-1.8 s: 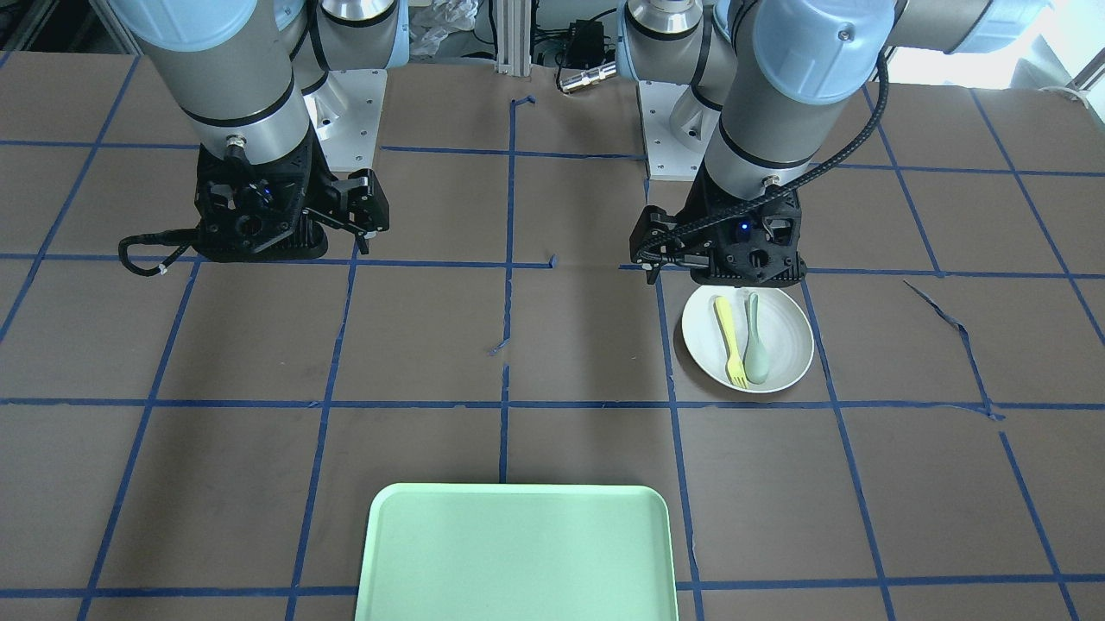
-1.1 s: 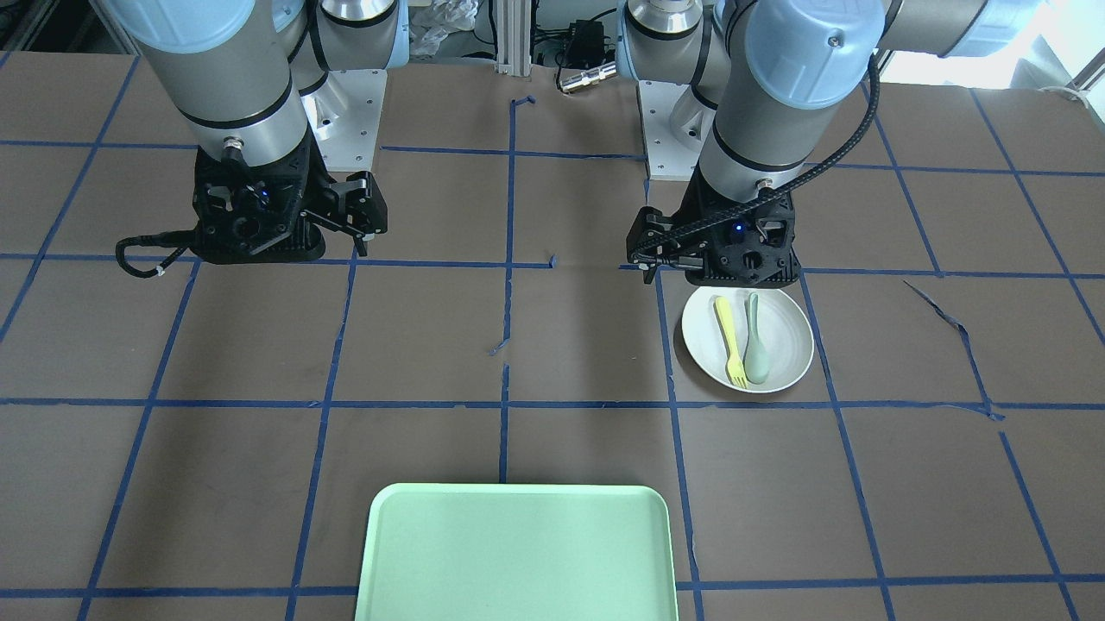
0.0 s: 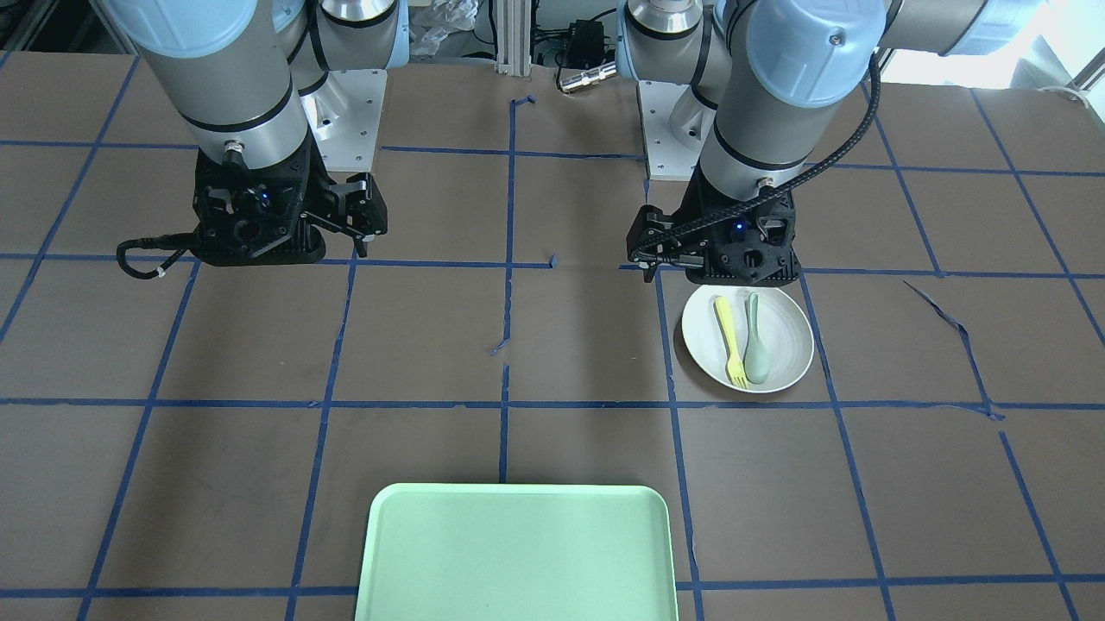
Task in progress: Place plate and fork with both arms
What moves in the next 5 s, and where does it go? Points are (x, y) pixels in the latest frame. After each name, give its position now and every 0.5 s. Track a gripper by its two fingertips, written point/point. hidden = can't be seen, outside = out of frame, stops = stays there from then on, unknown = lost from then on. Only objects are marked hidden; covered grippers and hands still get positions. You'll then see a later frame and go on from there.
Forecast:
white round plate: (748, 335) (748, 335) (748, 335) (748, 335) (748, 335) (748, 335) (748, 335) (748, 334) (748, 332) (749, 329) (718, 360)
yellow plastic fork: (729, 340) (729, 340) (729, 340) (729, 340) (729, 340) (729, 340) (729, 340) (729, 340) (731, 337) (733, 334) (702, 367)
pale green spoon: (754, 338) (754, 338) (754, 338) (754, 338) (754, 338) (754, 338) (754, 338) (755, 338) (757, 334) (759, 331) (729, 360)
robot's left gripper: (729, 279)/(651, 276) (726, 278)/(649, 275) (728, 282)/(651, 280) (797, 299)/(724, 295) (865, 311)/(801, 304) (866, 327)/(811, 317) (839, 333)/(795, 323) (824, 334)/(794, 327) (808, 330)/(806, 329) (808, 330)/(806, 329) (818, 325)/(816, 325)

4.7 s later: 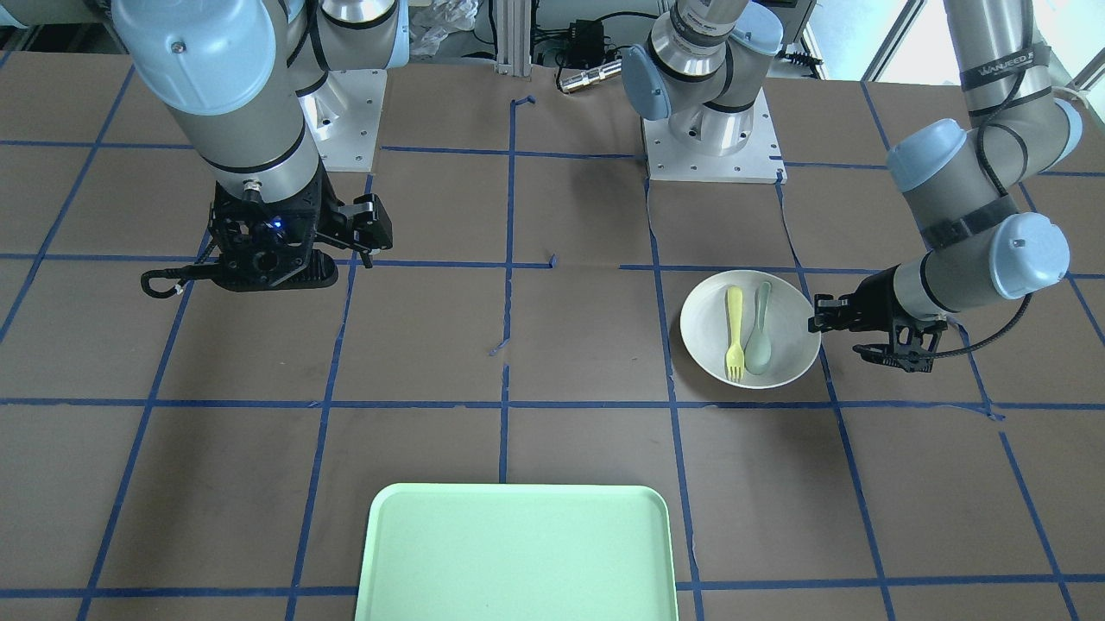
white round plate: (749, 328) (694, 384) (640, 441) (590, 492) (555, 525) (521, 557) (502, 575) stops
yellow plastic fork: (734, 333) (679, 392) (624, 451) (574, 504) (541, 537) (507, 569) (489, 586) stops
pale green spoon: (760, 330) (706, 382) (653, 435) (604, 484) (571, 518) (538, 552) (520, 571) stops
robot's left gripper: (813, 325)/(811, 325) (808, 338)/(805, 338) (733, 400)/(730, 400) (650, 478)/(647, 479) (596, 546)/(594, 547) (582, 561)/(579, 561) (582, 559)/(577, 559) (615, 547)/(559, 552) (688, 484)/(618, 486) (779, 389)/(705, 384) (804, 321)/(728, 317)
robot's right gripper: (367, 262)/(281, 267) (367, 262)/(281, 267) (367, 258)/(282, 263) (367, 258)/(282, 262) (368, 259)/(283, 262) (369, 261)/(283, 265) (369, 262)/(283, 267) (370, 272)/(284, 277) (378, 338)/(292, 342) (392, 421)/(307, 426) (436, 499)/(353, 506)

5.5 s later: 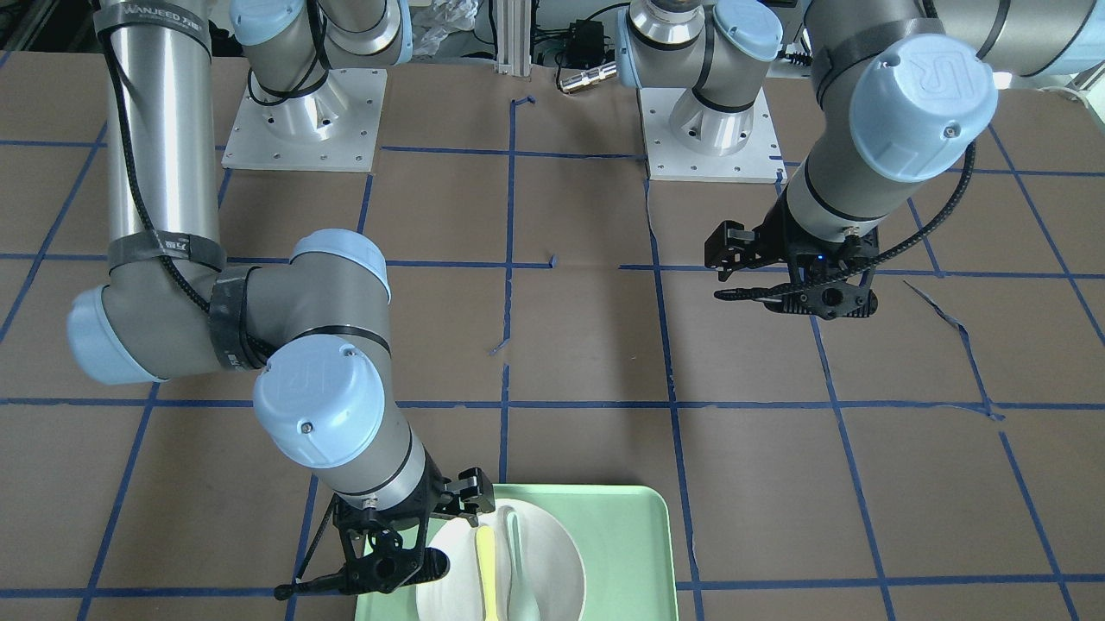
robot's left gripper: (802, 278)/(725, 274) (782, 272)/(708, 271) (765, 271)/(690, 271) (763, 274)/(689, 273) stops
robot's right gripper: (472, 520)/(399, 533) (477, 563)/(427, 575) (495, 574)/(450, 584) (509, 570)/(467, 580) (506, 570)/(470, 579) (499, 566)/(469, 574) (495, 566)/(471, 572) (484, 565)/(483, 565) (498, 561)/(475, 566) stops

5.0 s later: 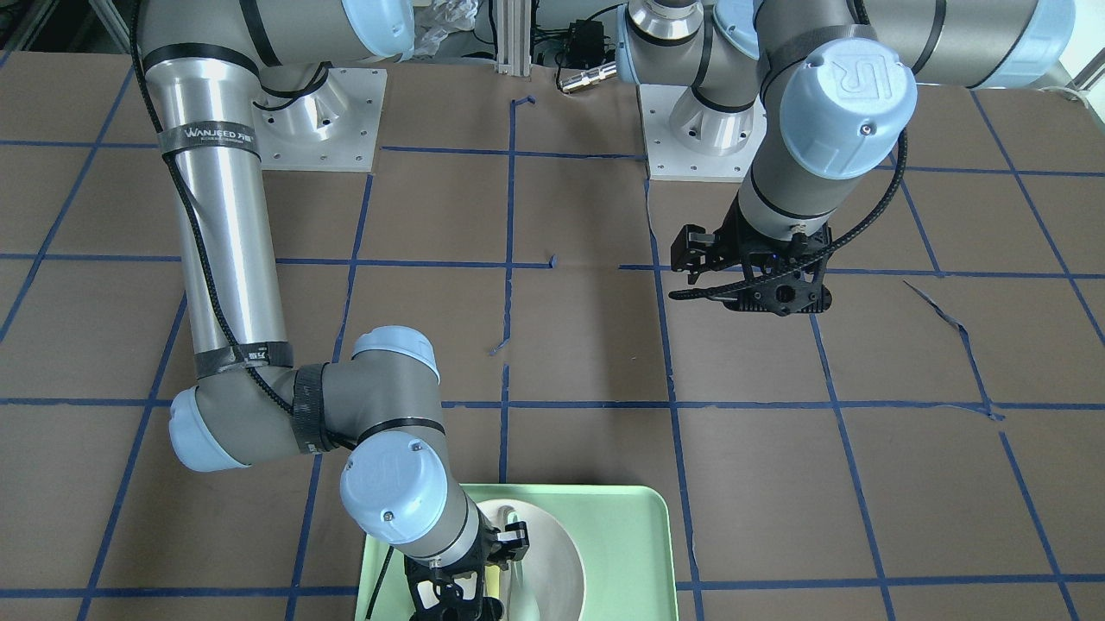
yellow plastic fork: (489, 586) (489, 586) (489, 586) (486, 590) (465, 595) (420, 600) (385, 603) (393, 601) stops
robot's left gripper: (770, 278)/(694, 277) (771, 279)/(695, 278) (772, 279)/(696, 278) (774, 278)/(698, 277) (778, 278)/(701, 277) (774, 276)/(698, 276) (770, 276)/(694, 276) (767, 279)/(692, 279) (766, 280)/(691, 280) (769, 281)/(692, 281) (764, 306)/(687, 305)
robot's right gripper: (504, 563)/(471, 570) (505, 561)/(467, 569) (494, 564)/(476, 568) (493, 563)/(476, 566) (488, 558)/(470, 561) (420, 576)/(401, 579) (396, 575)/(377, 577) (405, 577)/(387, 578) (417, 566)/(359, 570) (388, 460)/(306, 467) (329, 322)/(240, 328)

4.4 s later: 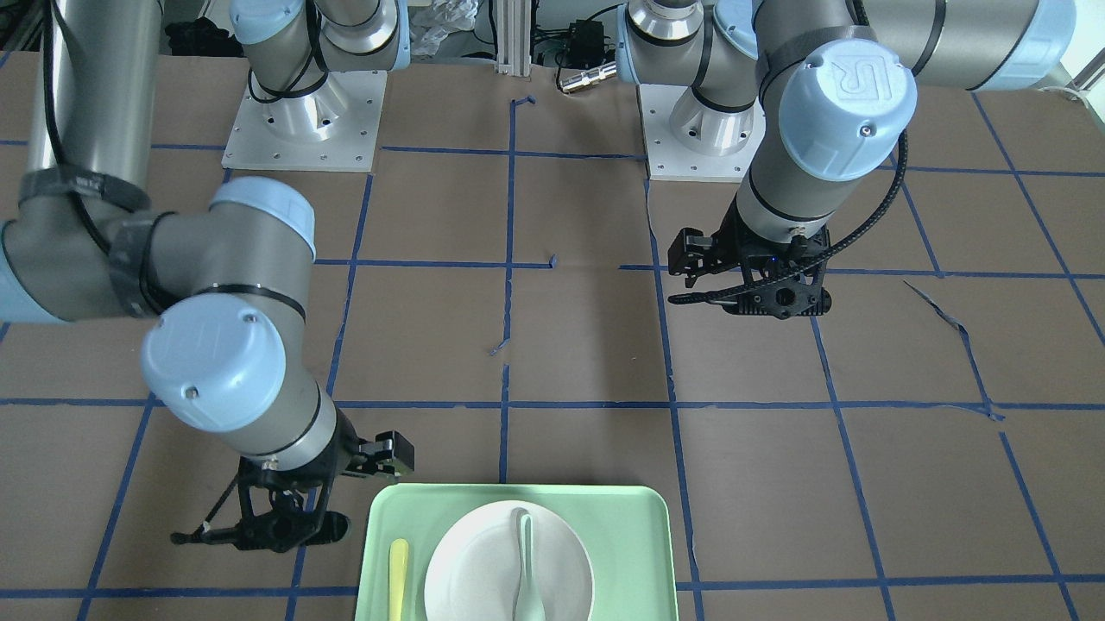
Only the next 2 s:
robot's left gripper: (768, 280)/(692, 280) (766, 303)/(690, 303) (727, 303)/(651, 302) (710, 274)/(633, 272) (722, 246)/(643, 243)
robot's right gripper: (392, 478)/(312, 485) (334, 339)/(246, 344) (329, 253)/(238, 260) (354, 246)/(266, 253) (350, 262)/(263, 269)

